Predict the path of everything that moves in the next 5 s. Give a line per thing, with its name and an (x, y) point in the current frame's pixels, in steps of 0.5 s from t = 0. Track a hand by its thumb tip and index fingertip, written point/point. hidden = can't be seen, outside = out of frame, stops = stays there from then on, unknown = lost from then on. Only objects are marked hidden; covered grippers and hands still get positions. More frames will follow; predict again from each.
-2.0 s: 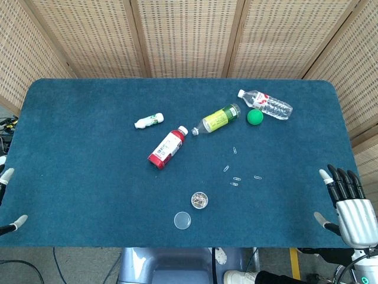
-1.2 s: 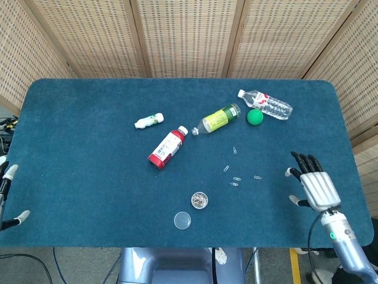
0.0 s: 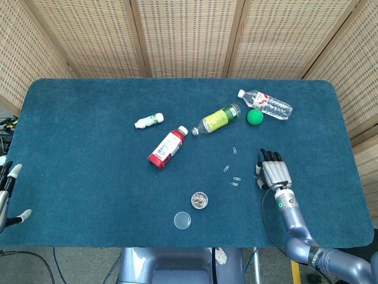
silver paper clip: (258, 177) (258, 177) (258, 179) (255, 180) (236, 181) (210, 190) (200, 198) stops
right robot hand: (259, 180)/(258, 173) (259, 182)/(258, 175) (258, 181)/(258, 177) (254, 180)/(255, 178) (236, 181)/(237, 179) (210, 190)/(210, 187) (201, 199)/(199, 196) (201, 201)/(198, 197) (207, 196)/(202, 189) (220, 184)/(214, 172) (232, 181)/(229, 171)

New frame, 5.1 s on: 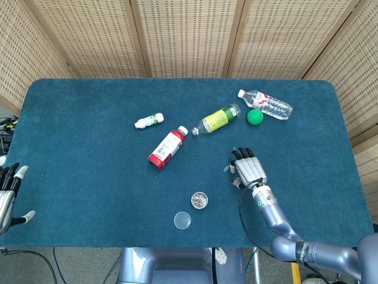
silver paper clip: (237, 179) (237, 179) (237, 179) (237, 179) (236, 179) (237, 178) (227, 179) (204, 193) (198, 198) stops
right robot hand: (234, 180)/(233, 172) (236, 180)/(235, 174) (234, 180)/(234, 175) (235, 180)/(235, 176) (235, 179)/(235, 177) (235, 179)/(236, 177) (226, 180)/(226, 178) (204, 194)/(202, 192) (199, 199)/(197, 196) (203, 205)/(197, 194) (230, 182)/(224, 166)

